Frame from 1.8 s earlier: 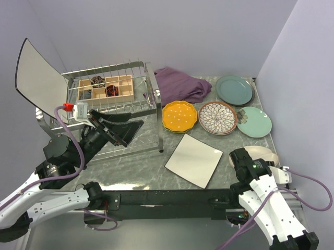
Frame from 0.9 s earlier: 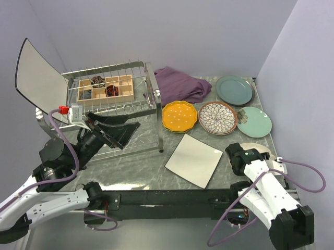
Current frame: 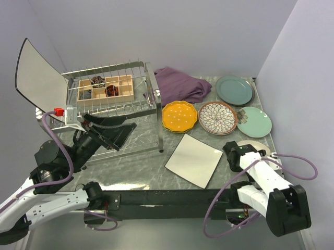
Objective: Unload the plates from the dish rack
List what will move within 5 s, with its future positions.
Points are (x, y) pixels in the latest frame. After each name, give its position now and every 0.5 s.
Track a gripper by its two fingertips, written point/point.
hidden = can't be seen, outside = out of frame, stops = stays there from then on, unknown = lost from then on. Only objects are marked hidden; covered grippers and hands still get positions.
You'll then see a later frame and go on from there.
robot's left gripper: (126, 116)/(136, 123) (126, 117)/(136, 123) (125, 116)/(135, 123) (98, 86)/(119, 87) (36, 79)/(65, 70) (5, 96)/(32, 81) (24, 105)/(46, 94) (29, 102)/(56, 91) outside/(26, 76) (1, 97)/(33, 81) (16, 106)/(45, 91)
robot's right gripper: (260, 162)/(264, 177) (260, 162)/(264, 178) (262, 139)/(266, 158) (237, 105)/(251, 111) (213, 131)/(224, 130) (213, 136)/(223, 133) (211, 136)/(221, 133) (211, 137)/(221, 133) (212, 137)/(223, 133) (214, 138)/(224, 134) (214, 139)/(225, 134)

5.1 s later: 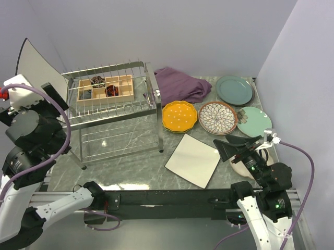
white square plate with black rim: (42, 82) (42, 82) (42, 82) (43, 80) (49, 79) (54, 78) (59, 78) (55, 78) (53, 76) (47, 71) (46, 62)
robot's left gripper: (19, 107)/(47, 93) (27, 111)/(47, 100) (27, 101)/(43, 91) (29, 97)/(38, 91) (34, 91)/(43, 86) (44, 89)/(55, 84) (51, 89)/(59, 86) (49, 89)/(52, 88) (44, 82)/(47, 81) (36, 77)/(39, 76) (34, 70)/(37, 69)

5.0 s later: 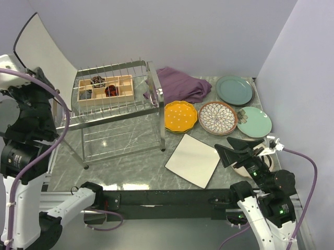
white square plate with black rim: (46, 61) (86, 40) (165, 44) (192, 65) (215, 86) (221, 93) (225, 100) (226, 108) (221, 117) (204, 141) (196, 151)
robot's left gripper: (34, 68)/(37, 67) (72, 47)/(74, 45) (145, 44)/(146, 43) (187, 67)/(188, 66) (197, 84)/(198, 84) (202, 90)/(203, 90) (206, 95)/(213, 96) (196, 109)/(209, 114) (177, 126)/(194, 134) (139, 145)/(154, 154) (127, 145)/(140, 154)
robot's right gripper: (216, 143)/(227, 137) (211, 138)/(221, 133) (218, 126)/(224, 122) (229, 113)/(227, 111) (232, 104)/(228, 107) (227, 104)/(225, 105) (230, 112)/(230, 112) (232, 117)/(231, 118) (228, 121)/(229, 122) (210, 151)/(211, 151) (203, 154)/(204, 154)

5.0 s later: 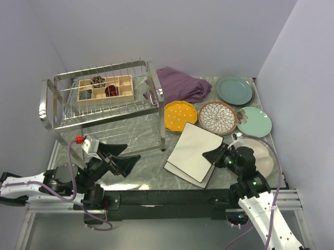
white square plate with black rim: (195, 152) (197, 155) (199, 157) (200, 160) (201, 160) (198, 157) stops
robot's right gripper: (203, 154)/(204, 154) (201, 157)/(202, 158) (205, 158)/(206, 159) (207, 161)/(211, 165) (217, 160)/(221, 166) (218, 158)/(220, 161) (215, 158)/(217, 160) (214, 158)/(216, 160) (217, 158)/(222, 164) (222, 147)/(226, 151) (197, 128)/(197, 128)

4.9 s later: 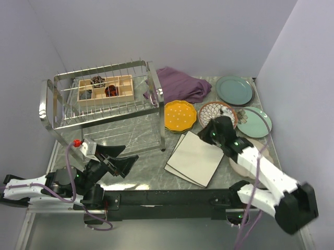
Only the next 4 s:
robot's right gripper: (199, 133)/(200, 134) (194, 127)/(194, 127) (193, 129)/(193, 129) (190, 130)/(190, 130) (187, 130)/(187, 130) (185, 131)/(185, 131) (188, 114)/(195, 115) (209, 128)/(223, 129) (212, 134)/(226, 133)

